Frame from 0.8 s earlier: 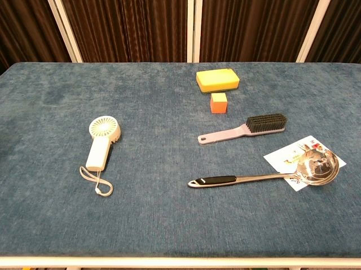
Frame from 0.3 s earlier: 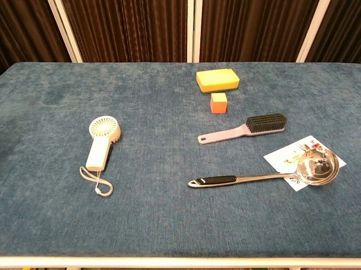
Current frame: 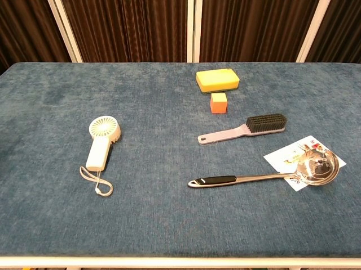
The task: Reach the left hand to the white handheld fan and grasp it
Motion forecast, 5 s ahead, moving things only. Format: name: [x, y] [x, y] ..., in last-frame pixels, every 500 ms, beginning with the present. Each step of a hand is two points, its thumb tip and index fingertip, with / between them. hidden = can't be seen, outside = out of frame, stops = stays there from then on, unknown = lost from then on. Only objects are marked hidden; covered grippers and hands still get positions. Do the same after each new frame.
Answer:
left robot hand: outside [6, 160]/[35, 119] [41, 165]/[70, 130] [63, 165]/[91, 135] [70, 163]/[97, 136] [73, 163]/[99, 137] [74, 165]/[100, 139] [75, 166]/[102, 140] [75, 167]/[102, 141] [76, 169]/[102, 142] [63, 146]/[89, 116]

